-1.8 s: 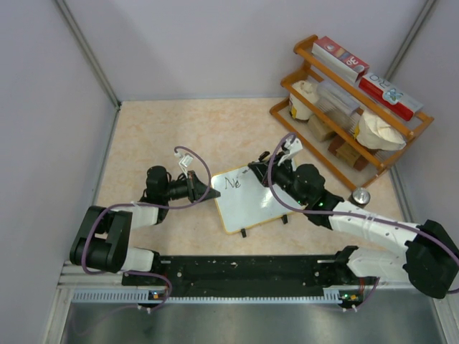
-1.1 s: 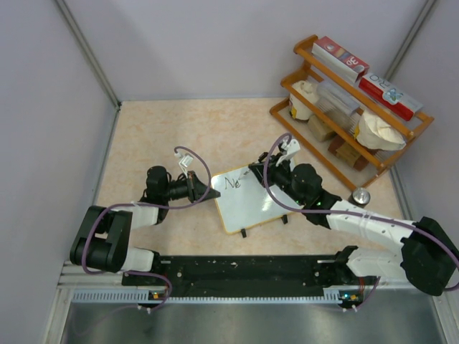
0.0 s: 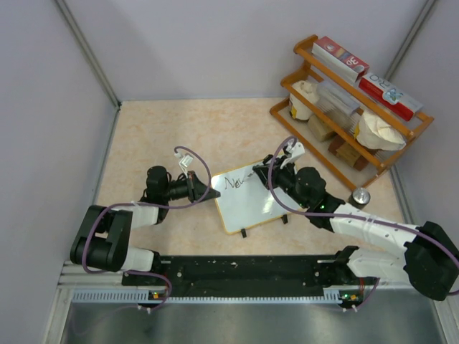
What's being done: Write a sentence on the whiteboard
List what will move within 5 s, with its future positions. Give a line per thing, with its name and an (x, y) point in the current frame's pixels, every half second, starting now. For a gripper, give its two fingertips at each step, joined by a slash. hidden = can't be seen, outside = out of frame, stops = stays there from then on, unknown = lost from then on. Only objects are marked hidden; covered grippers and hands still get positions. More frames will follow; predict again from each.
whiteboard marker with black cap: (259, 167) (260, 164) (262, 166) (263, 166) (262, 163) (262, 162) (261, 161) (271, 155) (280, 159) (283, 163) (282, 165)
robot's right gripper: (255, 166)/(256, 166) (256, 164)/(257, 164) (258, 167)/(259, 167) (258, 166)/(260, 165) (258, 163)/(259, 163) (258, 163)/(259, 162) (257, 161)/(258, 161) (265, 155)/(266, 155) (276, 159)/(277, 159) (277, 163)/(278, 163) (278, 165)/(279, 165)

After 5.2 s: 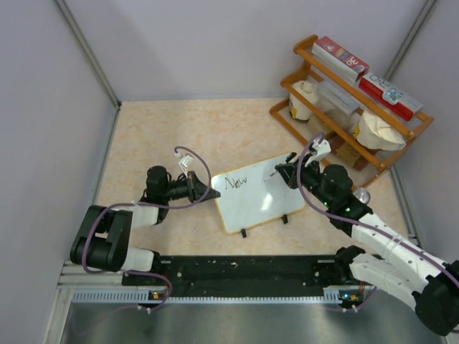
whiteboard marker with black cap: (282, 165) (277, 162) (273, 160) (272, 158) (273, 162) (274, 163) (274, 160) (273, 156) (277, 153) (279, 155) (277, 159)
robot's right gripper: (277, 165)/(278, 165) (273, 162)/(275, 162) (268, 158)/(269, 158) (267, 158)/(268, 157) (270, 162)/(271, 161) (269, 167)/(270, 166) (269, 161)/(270, 161) (270, 155)/(271, 155) (272, 153)/(273, 153) (274, 156)/(275, 156) (272, 157)/(273, 157)

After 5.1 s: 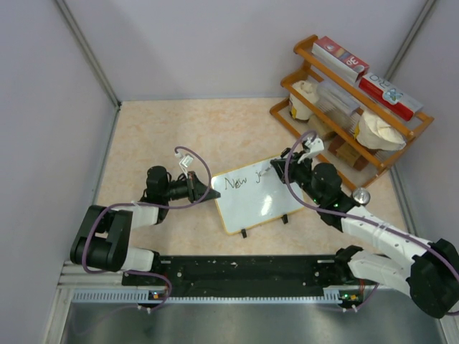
whiteboard marker with black cap: (277, 161) (280, 161) (277, 157) (276, 155) (278, 153) (280, 151) (281, 156) (282, 156) (283, 152) (283, 157) (284, 162)
robot's right gripper: (273, 160)/(274, 160) (276, 160)/(277, 160) (273, 156)/(275, 156) (272, 154)/(273, 154) (273, 151)/(274, 151) (275, 150)/(277, 150) (277, 156)/(278, 156) (280, 156)/(281, 156) (280, 151)/(281, 150) (279, 157)/(280, 157) (279, 165)/(280, 164)

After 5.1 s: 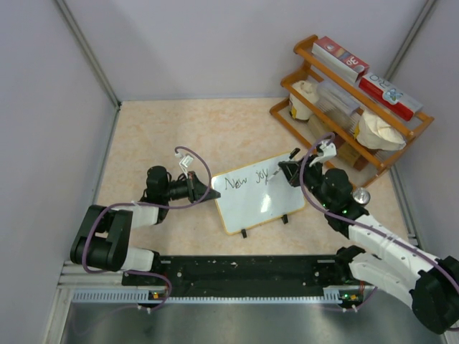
whiteboard marker with black cap: (285, 163) (290, 156) (288, 151) (285, 151) (288, 151) (288, 155) (288, 155) (296, 153) stops
robot's right gripper: (281, 162)/(282, 162) (286, 154)/(287, 154) (284, 149)/(285, 149) (280, 150)/(281, 150) (284, 151)/(285, 151) (284, 155)/(285, 155) (283, 155)/(284, 155) (291, 153)/(292, 153) (294, 156)/(295, 156) stops

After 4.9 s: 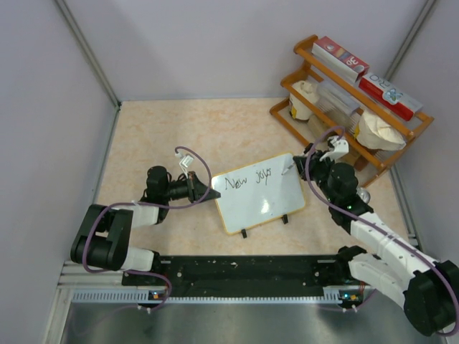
whiteboard marker with black cap: (299, 157) (299, 146) (297, 147) (298, 153) (300, 145) (297, 146) (299, 144) (299, 147) (300, 152) (299, 149) (301, 146)
robot's right gripper: (296, 156)/(297, 156) (295, 146)/(296, 146) (293, 147)/(294, 147) (294, 152)/(295, 152) (295, 145)/(296, 145) (292, 146)/(293, 146) (296, 143)/(297, 143) (296, 145)/(297, 145) (296, 151)/(297, 151) (295, 149)/(297, 149) (299, 144)/(300, 144)

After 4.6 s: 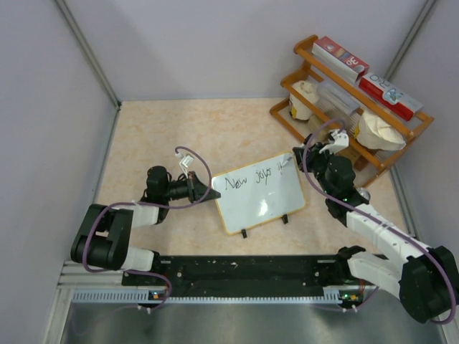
whiteboard marker with black cap: (299, 148) (302, 145) (302, 146) (303, 152) (309, 149) (280, 165) (253, 177) (240, 180) stops
robot's right gripper: (296, 147)/(297, 147) (299, 144)/(300, 144) (299, 145)/(300, 145) (300, 151)/(301, 151) (304, 148)/(305, 148) (276, 164)/(277, 164) (248, 177)/(249, 177) (234, 181)/(235, 180) (231, 184)/(232, 184) (233, 184)/(234, 183) (236, 182)/(238, 181)

